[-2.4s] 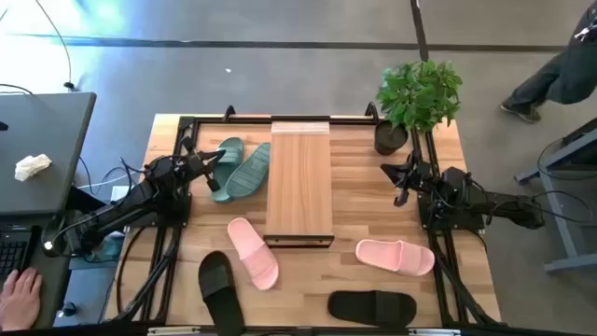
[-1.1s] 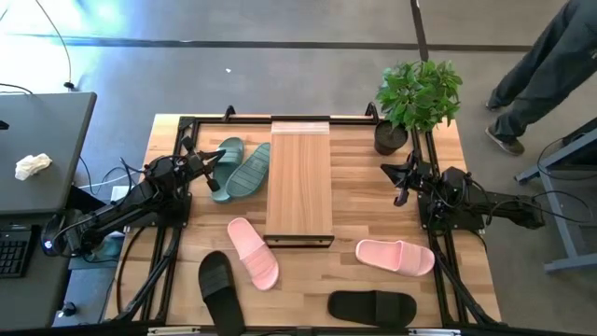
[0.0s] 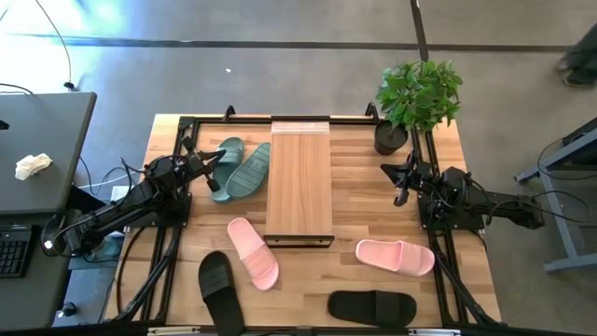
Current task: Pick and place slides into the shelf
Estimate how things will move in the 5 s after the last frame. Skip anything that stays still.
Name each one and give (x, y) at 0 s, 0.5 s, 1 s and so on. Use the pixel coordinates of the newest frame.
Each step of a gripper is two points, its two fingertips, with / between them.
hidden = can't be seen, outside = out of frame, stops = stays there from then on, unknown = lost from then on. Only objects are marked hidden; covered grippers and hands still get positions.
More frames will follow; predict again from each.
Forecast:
robot's left gripper: (227, 152)/(227, 152) (226, 155)/(226, 155) (211, 150)/(211, 150) (219, 136)/(219, 136) (236, 195)/(236, 195) (217, 228)/(217, 228) (203, 263)/(203, 263) (199, 301)/(199, 301) (203, 288)/(203, 288) (210, 297)/(210, 297) (208, 296)/(208, 302)
robot's right gripper: (380, 166)/(380, 166) (381, 166)/(381, 166) (381, 165)/(381, 165) (382, 162)/(382, 162) (381, 164)/(381, 164) (378, 168)/(378, 168) (377, 173)/(377, 173) (376, 175)/(376, 174) (376, 177)/(376, 176) (375, 183)/(374, 182) (375, 186)/(374, 184)

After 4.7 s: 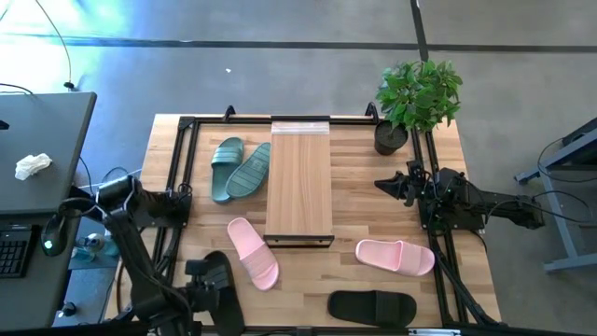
robot's left gripper: (210, 295)/(210, 295) (211, 290)/(211, 305) (215, 281)/(216, 297) (213, 284)/(213, 285) (210, 288)/(210, 288) (223, 296)/(223, 296) (206, 301)/(206, 301) (211, 313)/(211, 322) (205, 288)/(209, 308) (213, 283)/(217, 301) (210, 283)/(214, 295)

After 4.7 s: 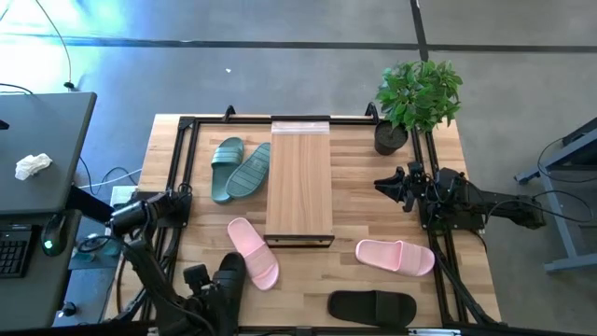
black slide sandal: (227, 296) (225, 296) (221, 311) (243, 254) (266, 198) (282, 163) (291, 159) (299, 155) stops
pink slide sandal: (254, 254) (254, 254) (261, 268) stops
robot's left gripper: (211, 283)/(216, 300) (209, 288)/(211, 292) (213, 294)/(213, 294) (238, 294)/(238, 295) (269, 193)/(269, 194) (297, 121)/(297, 121) (316, 122)/(316, 122) (313, 132)/(313, 132) (309, 135)/(309, 135) (305, 137)/(302, 142) (295, 126)/(289, 138)
robot's right gripper: (375, 187)/(374, 183) (375, 187)/(374, 183) (375, 186)/(374, 183) (375, 189)/(374, 187) (376, 188)/(375, 185) (379, 178)/(377, 176) (380, 170)/(379, 168) (379, 170)/(379, 167) (379, 170)/(379, 167) (379, 170)/(379, 168) (379, 175)/(378, 173)

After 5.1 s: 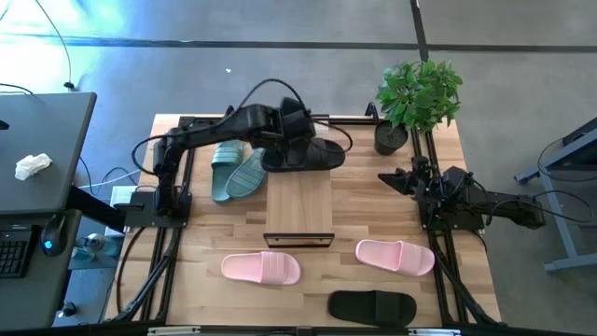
black slide sandal: (372, 308) (372, 308) (372, 308) (372, 308) (370, 308) (368, 309) (366, 309) (360, 307) (358, 305) (357, 307) (331, 234)
robot's left gripper: (291, 125)/(286, 138) (284, 141)/(280, 153) (285, 155)/(281, 166) (286, 171)/(279, 182) (286, 176)/(279, 186) (286, 175)/(279, 186) (286, 175)/(279, 186) (286, 175)/(279, 186) (284, 176)/(278, 187) (274, 169)/(267, 180) (269, 161)/(263, 173)
robot's right gripper: (380, 178)/(378, 177) (400, 204)/(397, 205) (394, 244)/(395, 243) (393, 290)/(396, 289) (402, 313)/(405, 311) (395, 313)/(398, 310) (387, 316)/(390, 314) (382, 308)/(384, 307) (379, 303)/(379, 303) (385, 303)/(385, 303) (361, 227)/(361, 227)

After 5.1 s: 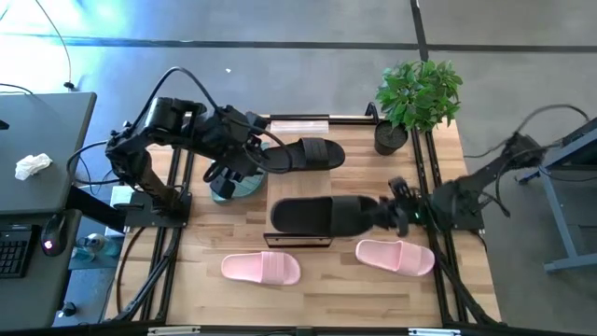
black slide sandal: (325, 216) (309, 192) (300, 187) (303, 181) stops
robot's left gripper: (269, 161)/(262, 173) (269, 158)/(263, 170) (269, 158)/(263, 170) (269, 158)/(263, 170) (269, 158)/(263, 169) (269, 158)/(263, 169) (269, 158)/(263, 170) (253, 136)/(251, 148) (225, 148)/(224, 159) (227, 160)/(227, 169) (224, 169)/(226, 178)
robot's right gripper: (356, 216)/(356, 216) (333, 188)/(333, 188) (319, 184)/(319, 184) (324, 172)/(324, 172) (324, 171)/(324, 172) (323, 170)/(326, 172) (340, 169)/(343, 171) (361, 166)/(362, 166) (363, 172)/(365, 170) (364, 175)/(366, 171) (365, 180)/(367, 175)

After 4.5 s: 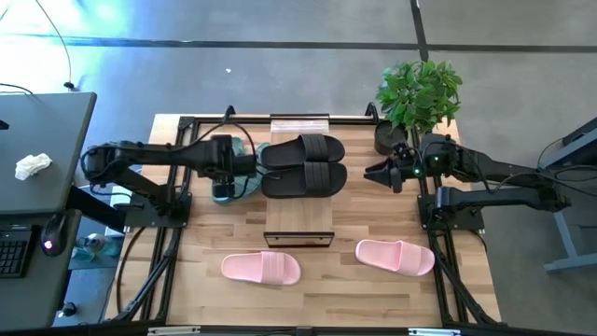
robot's left gripper: (227, 160)/(227, 169) (224, 169)/(226, 178) (231, 190)/(231, 200) (235, 191)/(235, 200) (238, 186)/(239, 194) (237, 187)/(238, 190) (232, 186)/(232, 186) (226, 192)/(227, 195) (237, 188)/(236, 204) (240, 181)/(239, 197) (241, 172)/(240, 186)

